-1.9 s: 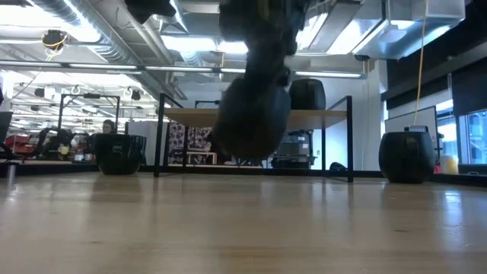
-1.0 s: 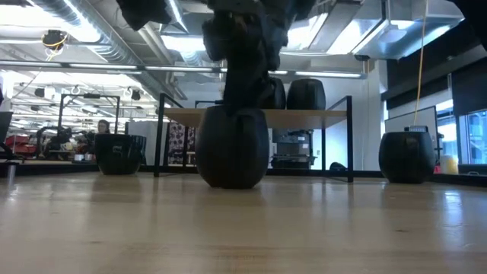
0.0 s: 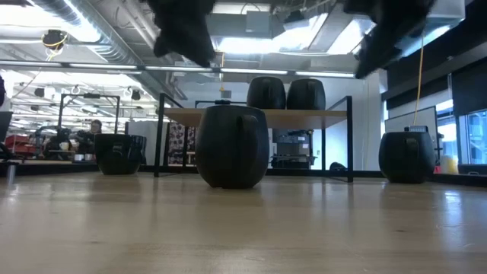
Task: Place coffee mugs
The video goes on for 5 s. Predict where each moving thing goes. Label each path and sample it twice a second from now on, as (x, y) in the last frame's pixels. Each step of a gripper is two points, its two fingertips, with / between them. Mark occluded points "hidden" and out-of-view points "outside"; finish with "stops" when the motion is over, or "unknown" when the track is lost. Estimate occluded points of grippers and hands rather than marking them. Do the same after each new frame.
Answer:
matte black mug: (232, 147) (233, 147) (233, 146) (230, 139) (229, 88) (227, 58) (218, 54) (219, 77) (225, 84) (225, 92) (227, 94)
robot's left gripper: (210, 69)/(214, 63) (221, 114)/(226, 111) (219, 137)/(224, 135) (220, 137)/(221, 136) (219, 88)/(219, 88) (226, 29)/(226, 29) (207, 57)/(207, 57) (209, 78)/(209, 78) (216, 85)/(216, 85) (217, 93)/(218, 92) (218, 92)/(222, 91)
robot's right gripper: (366, 62)/(360, 76) (383, 70)/(375, 82) (379, 71)/(371, 82) (378, 73)/(370, 83) (378, 73)/(370, 83) (378, 81)/(373, 89) (378, 103)/(378, 108) (372, 104)/(376, 110) stops

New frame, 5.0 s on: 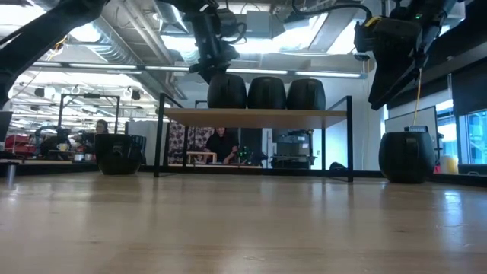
matte black mug: (406, 158) (406, 158) (406, 158) (406, 158) (406, 158) (406, 158) (408, 158) (419, 145) (427, 125) (364, 67) (326, 67)
robot's left gripper: (218, 92)/(222, 91) (219, 87)/(223, 86) (217, 45)/(220, 43) (193, 11)/(196, 7) (168, 23)/(170, 18) (164, 33)/(165, 29) (164, 32)/(165, 28) (164, 29)/(166, 25) stops
robot's right gripper: (369, 103)/(372, 108) (369, 103)/(372, 108) (368, 101)/(374, 109) (384, 80)/(387, 92) (404, 89)/(413, 93) (390, 134)/(402, 136) (398, 147)/(401, 147) (408, 135)/(408, 135) (429, 113)/(428, 113) (358, 36)/(358, 36) (317, 54)/(317, 54)

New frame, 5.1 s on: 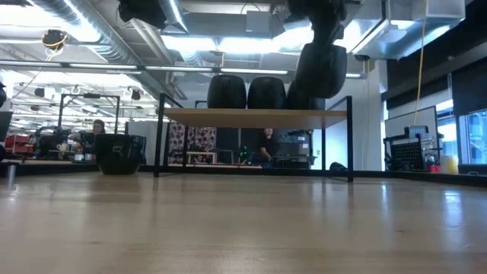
matte black mug: (321, 71) (321, 78) (320, 83) (318, 85) stops
robot's right gripper: (315, 58)/(315, 58) (317, 68)/(317, 68) (313, 69)/(314, 70) (312, 70)/(314, 74) (311, 62)/(315, 68) (276, 35)/(283, 43) (264, 54)/(271, 59) (260, 71)/(267, 73) (236, 64)/(243, 67) (230, 75)/(238, 77) (230, 74)/(238, 75)

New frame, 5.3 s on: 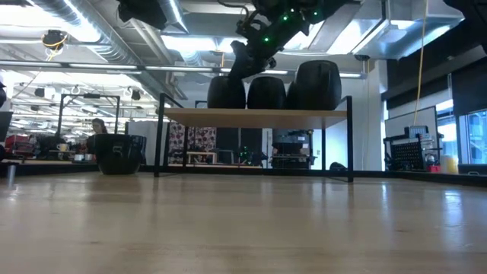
matte black mug: hidden hidden hidden hidden hidden hidden hidden (42, 55) (231, 86) (244, 136) (250, 141)
robot's left gripper: (165, 28)/(166, 23) (164, 28)/(165, 23) (137, 57)/(138, 52) (93, 30)/(86, 11) outside outside outside (71, 67)/(71, 67) (221, 93)/(221, 93) (233, 131)/(233, 131) (236, 104)/(238, 101)
robot's right gripper: (229, 78)/(237, 79) (230, 49)/(237, 54) outside/(284, 4) (332, 35)/(335, 51) (365, 25)/(360, 45) (383, 13)/(373, 36) (384, 12)/(374, 36) (377, 15)/(370, 37) (378, 17)/(370, 39) (390, 34)/(381, 52) (390, 29)/(382, 49)

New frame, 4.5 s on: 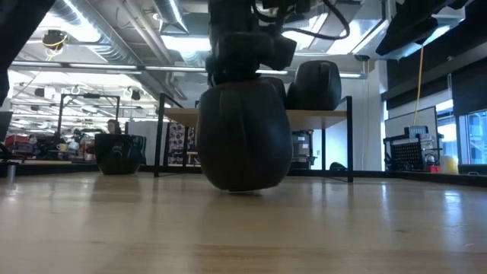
matte black mug: (244, 136) (250, 141) (250, 141) (250, 141) (247, 141) (245, 141) (255, 118) (261, 76) (265, 71) (270, 80) (270, 82)
robot's left gripper: (233, 131)/(233, 131) (236, 104)/(238, 101) outside outside outside outside outside outside outside outside outside
robot's right gripper: (390, 34)/(381, 52) (390, 29)/(382, 49) outside/(355, 12) (285, 26)/(314, 49) (247, 109)/(287, 125) (245, 134)/(272, 142) (273, 125)/(281, 127) (272, 48)/(277, 50) (271, 59)/(276, 60) (273, 68)/(277, 68) (273, 73)/(277, 73)

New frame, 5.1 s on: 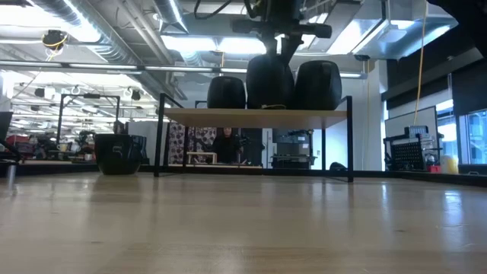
glossy dark mug: (119, 154) (119, 154) (119, 154) (119, 154) (119, 154) (119, 154) (119, 154) (119, 154) (119, 154) (117, 154) (116, 124)
robot's left gripper: outside outside outside outside outside outside (126, 59)/(131, 55) (130, 111)/(138, 108) (127, 138)/(132, 137) (119, 154)/(121, 154) (123, 123)/(123, 123)
robot's right gripper: (273, 74)/(278, 74) (267, 73)/(281, 74) (263, 61)/(278, 62) (264, 56)/(283, 56) (258, 46)/(281, 48) outside (359, 43)/(369, 45) (377, 68)/(386, 72) (376, 68)/(385, 71) (377, 69)/(386, 71) (384, 72)/(391, 76)

